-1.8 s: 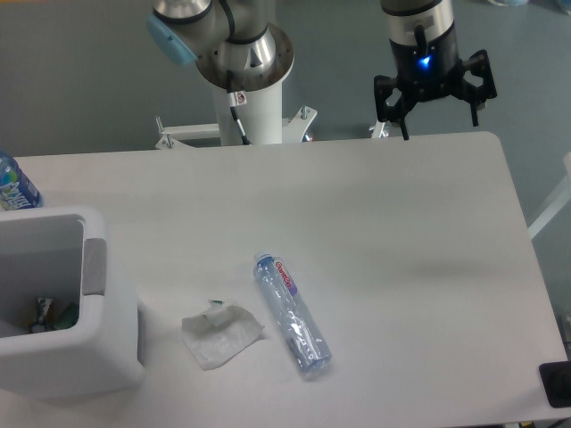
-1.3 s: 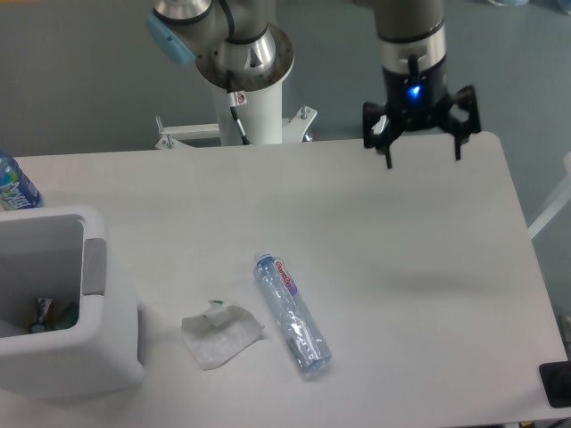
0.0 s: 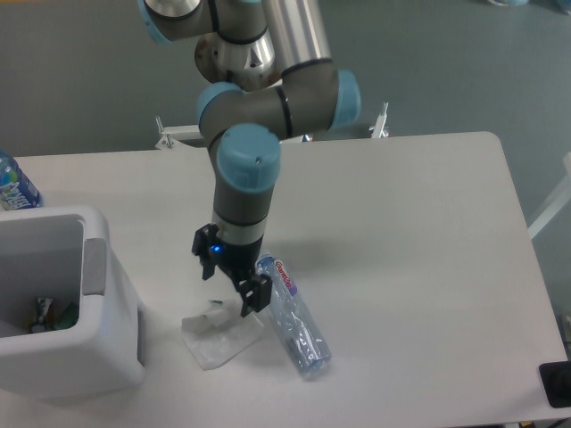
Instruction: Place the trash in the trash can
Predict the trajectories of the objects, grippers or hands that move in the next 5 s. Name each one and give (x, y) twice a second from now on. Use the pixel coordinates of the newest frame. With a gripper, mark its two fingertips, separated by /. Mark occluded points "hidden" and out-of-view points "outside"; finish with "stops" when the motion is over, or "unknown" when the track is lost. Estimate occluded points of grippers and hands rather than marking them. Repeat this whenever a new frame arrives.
crumpled white plastic wrapper: (221, 334) (221, 334) (220, 336) (224, 335) (245, 325) (232, 300) (150, 296) (61, 295) (31, 302) (31, 312) (31, 312)
gripper: (245, 313)/(210, 279) (226, 324)/(195, 289) (219, 325)/(200, 306) (205, 316)/(205, 316) (226, 306)/(226, 306) (229, 282)/(229, 282) (65, 238)/(65, 238) outside (33, 247)/outside (314, 270)/(245, 282) (416, 282)/(364, 305)

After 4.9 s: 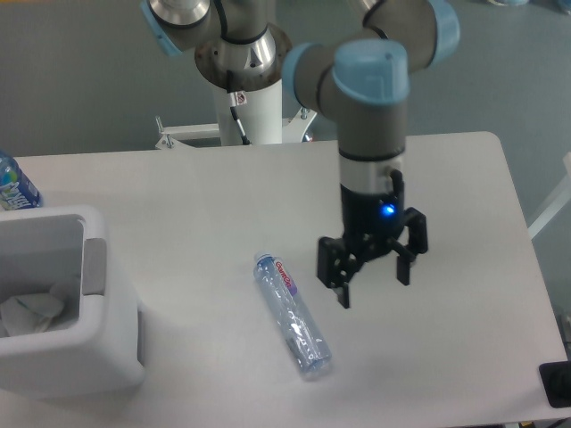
clear plastic bottle: (293, 314) (293, 314) (293, 314) (293, 314) (293, 314) (293, 314) (293, 313) (295, 312) (298, 311) (305, 312) (311, 311)
gripper: (402, 280)/(348, 301) (424, 298)/(377, 323) (401, 335)/(355, 357) (362, 350)/(315, 367) (346, 354)/(299, 370) (342, 353)/(296, 368) (340, 352)/(303, 366) (338, 354)/(307, 365) (338, 354)/(309, 365) (350, 356)/(318, 367) (377, 355)/(339, 372)

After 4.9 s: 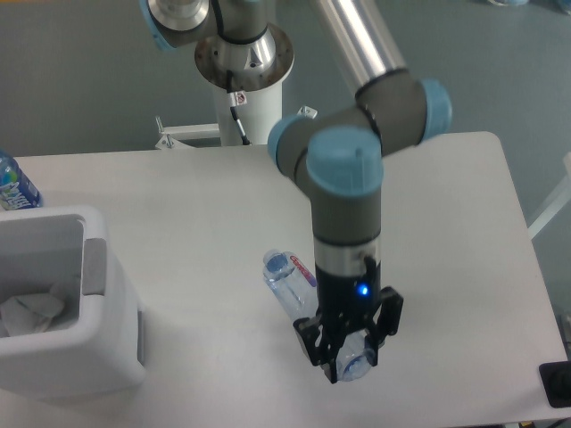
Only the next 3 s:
clear plastic bottle: (318, 316) (288, 294) (145, 280) (32, 269) (25, 266) (57, 285) (66, 285)
gripper: (372, 362)/(336, 377) (351, 333)/(304, 349) (217, 310)/(155, 317) (37, 316)/outside (15, 341)/outside (38, 345)/outside (250, 319)/(165, 330)

